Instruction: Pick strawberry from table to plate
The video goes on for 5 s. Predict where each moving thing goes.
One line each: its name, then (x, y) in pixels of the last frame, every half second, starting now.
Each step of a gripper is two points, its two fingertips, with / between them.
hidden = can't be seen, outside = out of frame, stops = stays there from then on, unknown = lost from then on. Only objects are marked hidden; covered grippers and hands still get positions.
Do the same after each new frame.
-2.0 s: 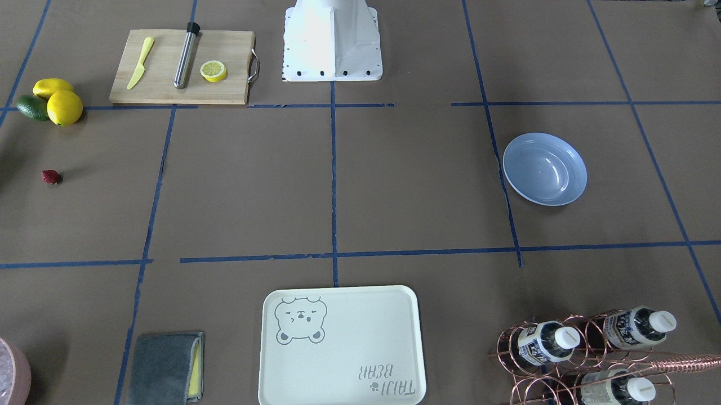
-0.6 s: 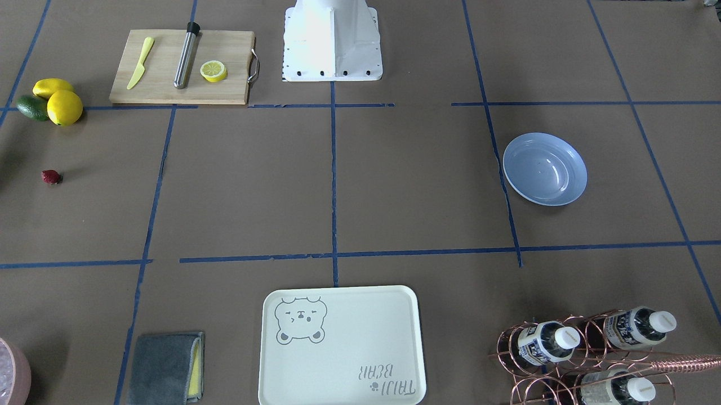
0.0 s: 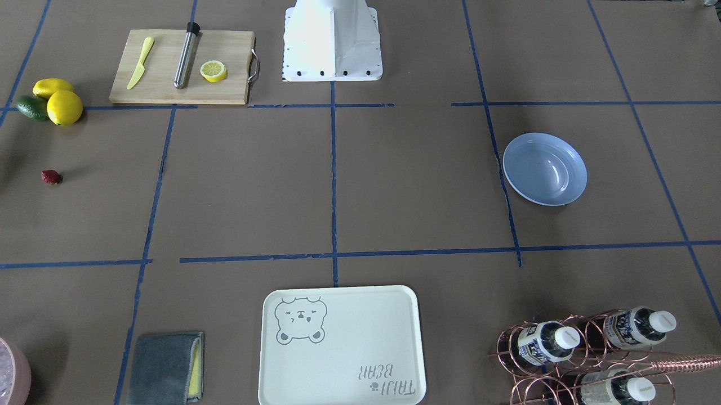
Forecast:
light blue plate: (545, 169) (545, 169) (545, 169) (545, 169) (541, 169) (477, 172) (413, 175) (361, 176) (346, 171) (338, 169) (337, 169)
robot's left gripper: outside outside/(677, 179) (635, 200)/(616, 190) (594, 194)/(580, 187) (589, 196)/(576, 190) (571, 190)/(569, 189) (498, 197)/(496, 196) (397, 193)/(395, 193) (383, 189)/(382, 189) (378, 188)/(376, 188) (382, 187)/(365, 182)

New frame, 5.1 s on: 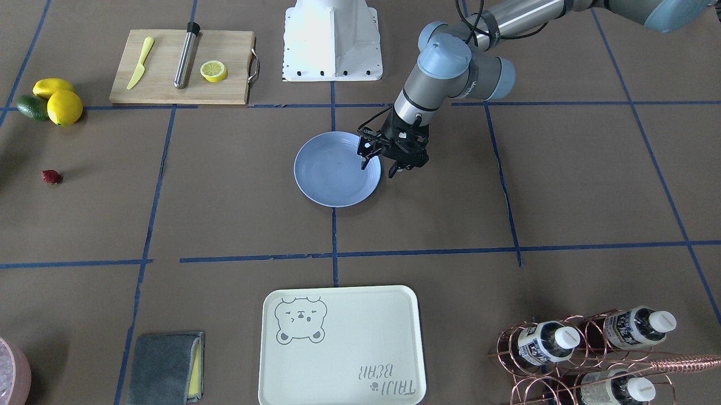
red strawberry: (51, 177) (51, 177) (51, 177) (51, 177) (51, 177) (51, 177) (53, 176) (75, 174) (97, 172) (158, 169) (231, 167)
robot's left gripper: (384, 187)/(364, 180) (470, 207)/(430, 190) (692, 238)/(638, 219) outside outside outside outside outside outside outside outside
robot's right gripper: outside outside outside outside (42, 166)/outside (58, 173)/(16, 184) (65, 175)/(28, 185) (63, 178)/(48, 182) (99, 174)/(85, 178) (216, 170)/(202, 174) (313, 157)/(299, 158)

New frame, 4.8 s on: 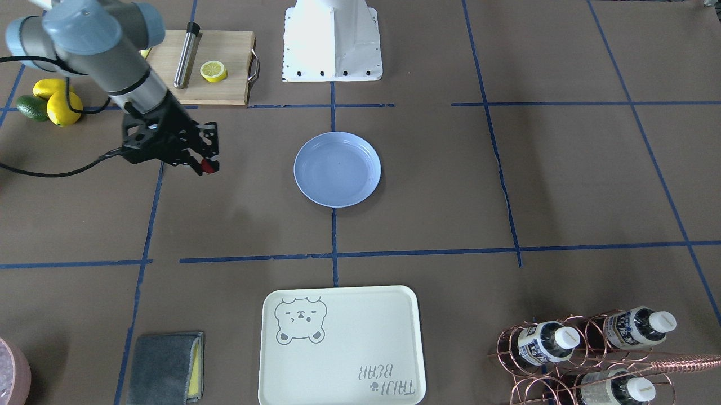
red strawberry: (208, 166) (258, 167) (308, 167) (335, 168) stops
robot's right gripper: (278, 157)/(264, 160) (338, 165)/(325, 166) (347, 173)/(335, 173) (344, 176)/(330, 177) (351, 171)/(313, 173) (232, 195)/(183, 205) (22, 203)/outside outside outside outside outside

